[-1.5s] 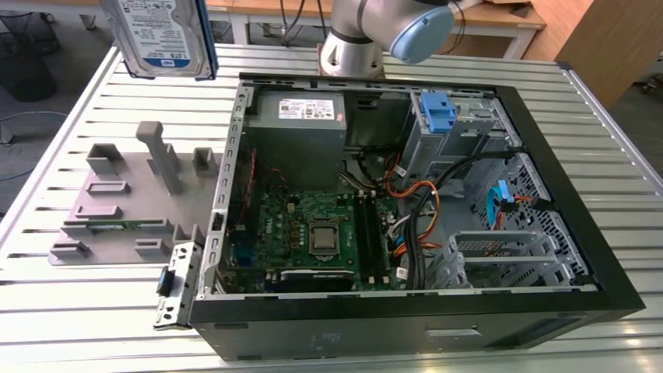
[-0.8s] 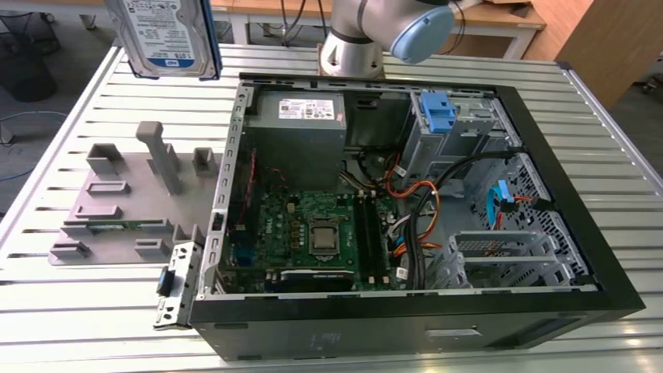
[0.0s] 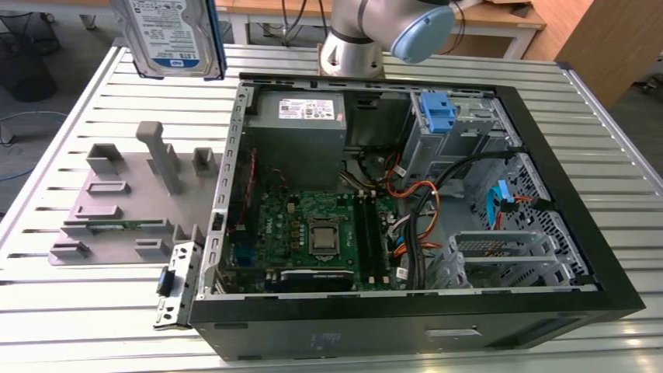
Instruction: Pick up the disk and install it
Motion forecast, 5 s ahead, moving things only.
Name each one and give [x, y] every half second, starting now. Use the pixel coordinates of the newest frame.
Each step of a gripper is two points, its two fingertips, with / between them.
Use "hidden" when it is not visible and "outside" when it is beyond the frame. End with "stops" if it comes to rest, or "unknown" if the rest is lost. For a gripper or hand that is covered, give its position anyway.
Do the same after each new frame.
hard disk in blue caddy: [167, 25] [170, 25] [173, 25] [177, 25] [180, 25] [183, 25] [187, 25] [190, 25] [193, 25] stops

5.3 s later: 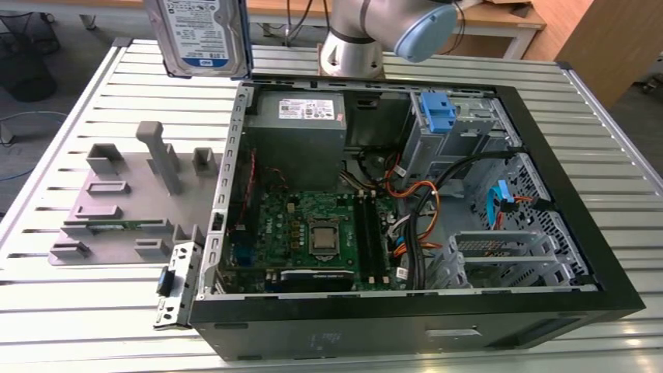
hard disk in blue caddy: [198, 25] [200, 25] [203, 25] [205, 25] [207, 25] [210, 25] [213, 25] [216, 25] [219, 25] [223, 25] [227, 25]

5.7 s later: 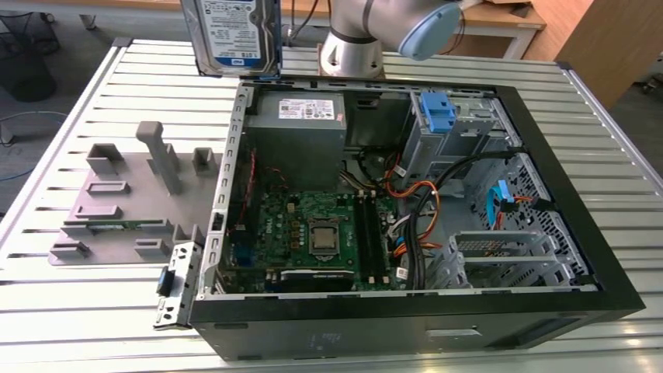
hard disk in blue caddy: [232, 25] [235, 25] [238, 25] [241, 25] [244, 25] [247, 25] [249, 25] [252, 25] [255, 25] stops

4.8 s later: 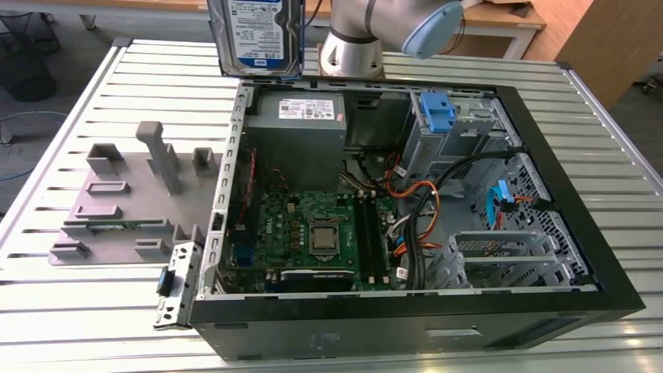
hard disk in blue caddy: [258, 25] [261, 25] [263, 25] [268, 25] [273, 25] [277, 25] [282, 25] [288, 25] [294, 25] [301, 26] [307, 26]

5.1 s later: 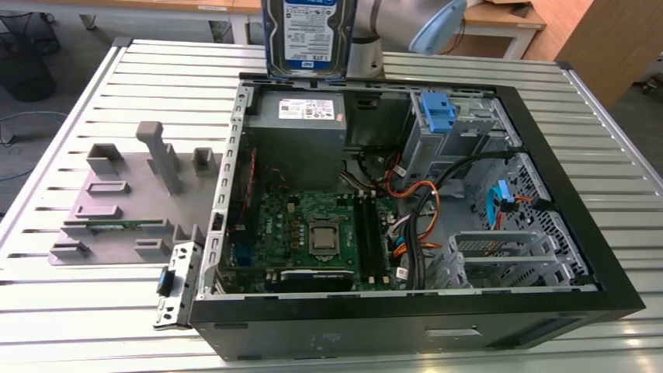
hard disk in blue caddy: [309, 26] [317, 26] [324, 26] [330, 27] [333, 28] [334, 33] [335, 38] [335, 43] [342, 45] [352, 47] [368, 49]
gripper: outside outside outside outside outside outside outside/[340, 1] outside/[340, 6] outside/[344, 8] outside/[358, 10] outside/[375, 12]

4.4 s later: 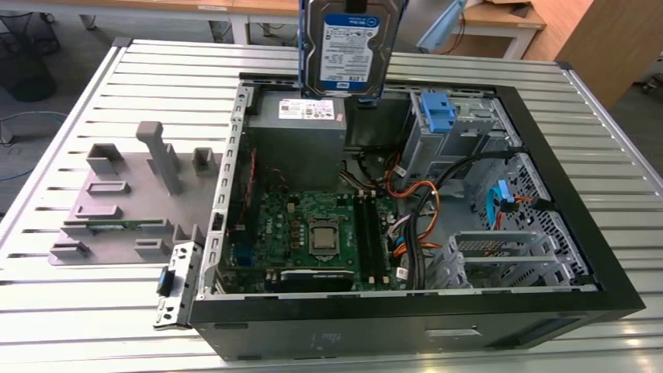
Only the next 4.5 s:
hard disk in blue caddy: [349, 47] [365, 48] [380, 50] [394, 51] [401, 53] [404, 54] [406, 55] [408, 56] stops
gripper: outside/[354, 10] outside/[371, 12] [385, 0]/[388, 13] [401, 2]/[404, 15] [410, 3]/[414, 16] [412, 6]/[417, 19] [414, 7]/[418, 20] stops

